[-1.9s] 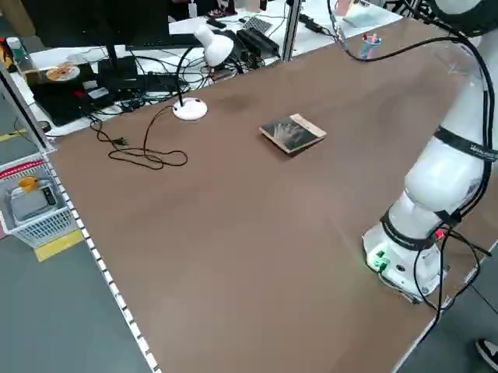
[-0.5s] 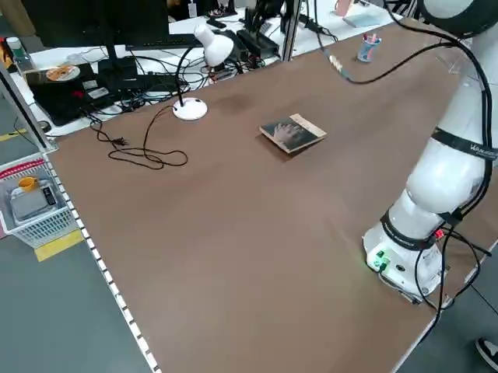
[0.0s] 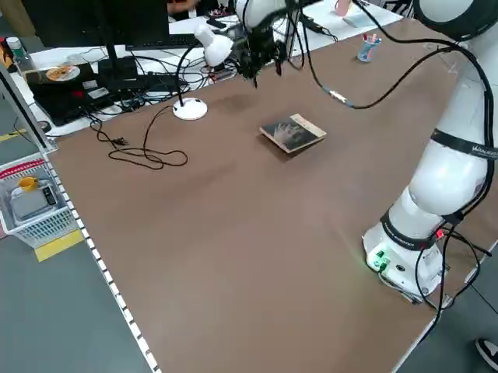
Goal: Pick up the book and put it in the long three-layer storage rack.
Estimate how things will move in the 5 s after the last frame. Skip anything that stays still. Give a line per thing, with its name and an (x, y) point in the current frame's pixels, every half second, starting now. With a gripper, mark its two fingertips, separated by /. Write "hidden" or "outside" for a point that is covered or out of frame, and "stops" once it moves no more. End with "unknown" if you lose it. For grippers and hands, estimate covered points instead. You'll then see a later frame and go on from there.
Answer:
black two-finger gripper: (256, 87)/(280, 75) (252, 104)/(276, 91) (249, 120)/(272, 107) (247, 134)/(270, 120) (252, 136)/(273, 120) (257, 137)/(276, 121) (261, 139)/(278, 121) (263, 140)/(278, 122) (264, 141)/(277, 123) stops

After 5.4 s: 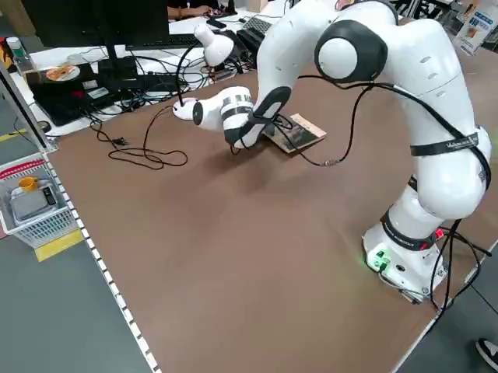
dark-covered paperback book: (293, 133) (293, 133) (293, 133) (295, 133) (296, 133) (296, 133) (295, 124) (294, 113) (306, 90) (327, 61) (348, 32)
black two-finger gripper: (268, 141)/(276, 124) (269, 141)/(277, 124) (270, 141)/(277, 124) (273, 140)/(278, 124) (275, 140)/(279, 125) (276, 137)/(278, 129) (276, 126)/(277, 119) (275, 112)/(277, 106) (289, 90)/(290, 84) (312, 62)/(314, 56) (335, 34)/(337, 27)

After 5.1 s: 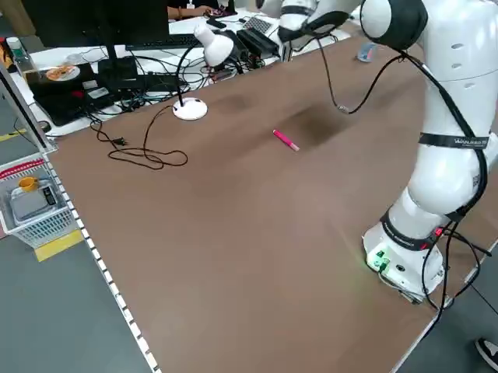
black two-finger gripper: (340, 28)/(342, 22) (367, 24)/(368, 18) (377, 27)/(378, 21) (383, 31)/(384, 25) (389, 35)/(391, 28) (395, 38)/(397, 32) (400, 41)/(401, 35) stops

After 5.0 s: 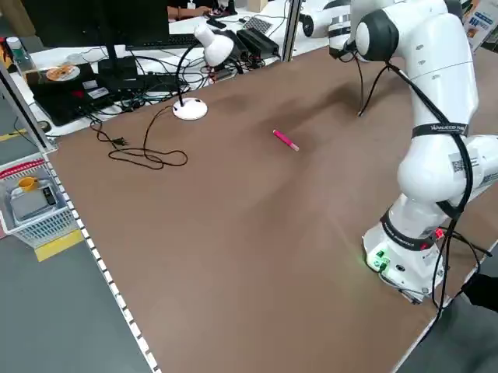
black two-finger gripper: (403, 43)/(405, 37) (403, 43)/(405, 37) (403, 43)/(405, 36) (403, 47)/(405, 32) (402, 49)/(405, 30) (402, 49)/(405, 30) (402, 48)/(405, 30) (384, 39)/(389, 22) (367, 30)/(373, 15) (347, 23)/(356, 10) (314, 23)/(330, 14)

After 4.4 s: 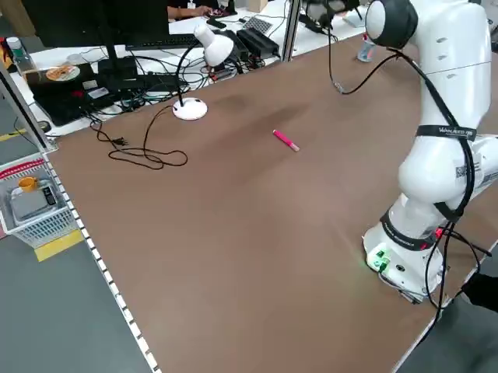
black two-finger gripper: (353, 23)/(361, 9) (321, 23)/(335, 14) (292, 23)/(312, 17) (277, 21)/(300, 16) (262, 19)/(289, 15) (268, 22)/(293, 18) (273, 26)/(298, 21) (277, 29)/(301, 24) (276, 32)/(301, 26) stops

